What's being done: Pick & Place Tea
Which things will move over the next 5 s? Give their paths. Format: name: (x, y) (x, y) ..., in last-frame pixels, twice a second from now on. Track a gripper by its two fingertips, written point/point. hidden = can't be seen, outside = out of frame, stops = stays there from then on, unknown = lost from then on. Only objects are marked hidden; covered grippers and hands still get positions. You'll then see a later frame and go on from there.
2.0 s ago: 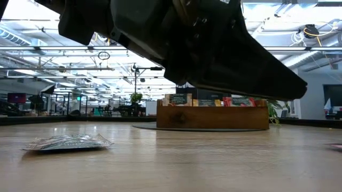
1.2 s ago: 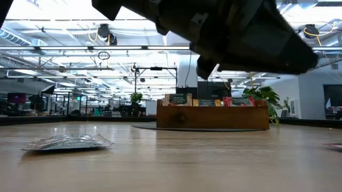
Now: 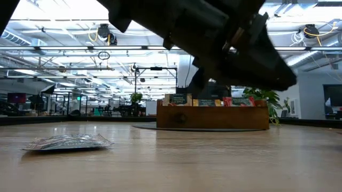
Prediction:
red strawberry tea packet: (341, 133) (341, 133) (335, 136) (329, 139) (328, 127) (337, 115) (327, 56) (280, 4) (279, 11) (277, 16) (269, 24)
robot's left gripper: (291, 85)/(298, 81) (310, 117)/(324, 109) (288, 140)/(323, 120) (295, 147)/(330, 128) (305, 159)/(340, 144) (337, 127)/outside outside outside (261, 17)/(261, 16) (262, 21)/(262, 21) (255, 29)/(255, 29)
robot's right gripper: outside outside outside outside outside outside outside outside outside outside outside/(298, 10)

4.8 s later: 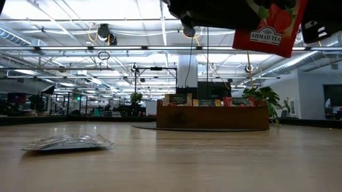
red strawberry tea packet: (270, 20) (268, 29) (268, 32) (271, 31) (274, 35) (274, 37) (274, 37) (275, 40) (277, 42) (274, 43) (267, 46)
robot's left gripper: (258, 25)/(259, 25) (254, 31)/(254, 31) (255, 41)/(256, 41) (258, 40)/(258, 39) (245, 49)/(246, 48) (229, 52)/(230, 52) (227, 55)/(229, 55) outside outside outside outside
robot's right gripper: (307, 5)/(302, 9) (313, 0)/(277, 28) (283, 12)/(263, 30) (275, 25)/(274, 26) (276, 34)/(276, 34) (276, 35)/(276, 35) (276, 34)/(276, 34) (277, 37)/(277, 37) (280, 41)/(280, 41) (277, 40)/(277, 40) (270, 42)/(270, 42)

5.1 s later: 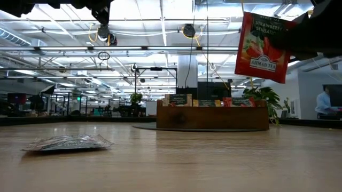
red strawberry tea packet: (266, 47) (258, 50) (251, 59) (245, 93) (251, 99) (248, 103) (246, 107) stops
robot's left gripper: outside outside (145, 10)/(144, 8) (145, 11)/(144, 9) (145, 11)/(144, 9) (147, 17)/(147, 15) (147, 18)/(146, 16) (146, 20)/(146, 18) (146, 20)/(145, 18) (130, 50)/(128, 46) (115, 82)/(113, 81)
robot's right gripper: (268, 44)/(268, 44) (251, 59)/(251, 59) (251, 55)/(251, 55) (243, 84)/(243, 84) (249, 92)/(249, 92) (247, 101)/(247, 101) (244, 97)/(242, 99) (236, 79)/(235, 82) (239, 67)/(237, 68) (276, 46)/(275, 46) (296, 42)/(296, 42)

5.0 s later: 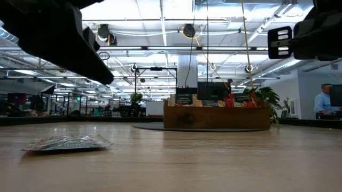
tan cinnamon apple tea packet: (68, 143) (68, 143) (82, 142) (81, 140) (79, 139) (73, 140) (68, 141) (58, 142) (67, 140) (80, 138) (80, 138)
robot's left gripper: (115, 82)/(113, 81) (14, 119)/(7, 118) (48, 177)/(43, 178) (131, 122)/(130, 121) (53, 121)/(52, 121) (59, 145)/(59, 145) (101, 147)/(101, 147) (74, 137)/(72, 136) (25, 150)/(22, 151) (159, 144)/(160, 143) (83, 114)/(83, 114)
robot's right gripper: (296, 42)/(296, 42) (288, 72)/(288, 72) (287, 72)/(287, 72) (287, 75)/(287, 75) (290, 80)/(289, 80) (290, 81)/(290, 81) (291, 82)/(290, 82) (291, 83)/(290, 83) (289, 80)/(288, 80) (289, 81)/(288, 81) (292, 85)/(291, 85)

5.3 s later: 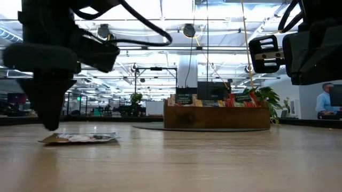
tan cinnamon apple tea packet: (80, 138) (104, 142) (123, 145) (123, 145) (131, 144) (160, 139) (159, 141) (169, 140) (177, 140) (179, 140) (193, 136)
robot's left gripper: (57, 128)/(56, 129) (71, 145)/(70, 145) (107, 133)/(107, 132) (72, 141)/(70, 141) (80, 143)/(78, 143) (119, 173)/(118, 173) (110, 178)/(109, 178) (113, 171)/(112, 172) (128, 163)/(128, 164) (151, 111)/(152, 110) (158, 145)/(159, 145)
robot's right gripper: (291, 83)/(290, 83) (291, 83)/(290, 83) (291, 81)/(290, 81) (291, 81)/(290, 81) (291, 82)/(290, 82) (291, 82)/(290, 82) (291, 81)/(290, 81) (290, 79)/(289, 79) (289, 78)/(288, 78) (261, 86)/(261, 86) (222, 127)/(222, 127)

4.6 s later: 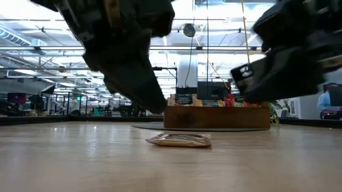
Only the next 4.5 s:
tan cinnamon apple tea packet: (179, 140) (196, 135) (203, 134) (214, 132) (226, 129) (228, 119) (237, 92) (250, 67) (249, 54) (248, 52)
robot's left gripper: (163, 113)/(164, 111) (160, 150)/(161, 150) (166, 156)/(167, 157) (175, 162)/(176, 163) (189, 170)/(190, 172) (200, 153)/(201, 155) (198, 39)/(199, 36) (190, 20)/(191, 17) (199, 36)/(206, 30) (215, 50)/(230, 32)
robot's right gripper: (248, 99)/(248, 99) (222, 128)/(222, 128) (225, 126)/(216, 131) (226, 131)/(218, 139) (222, 130)/(216, 137) (215, 132)/(215, 132) (236, 69)/(236, 69) (256, 63)/(256, 63) (256, 42)/(256, 42) (250, 45)/(250, 45)

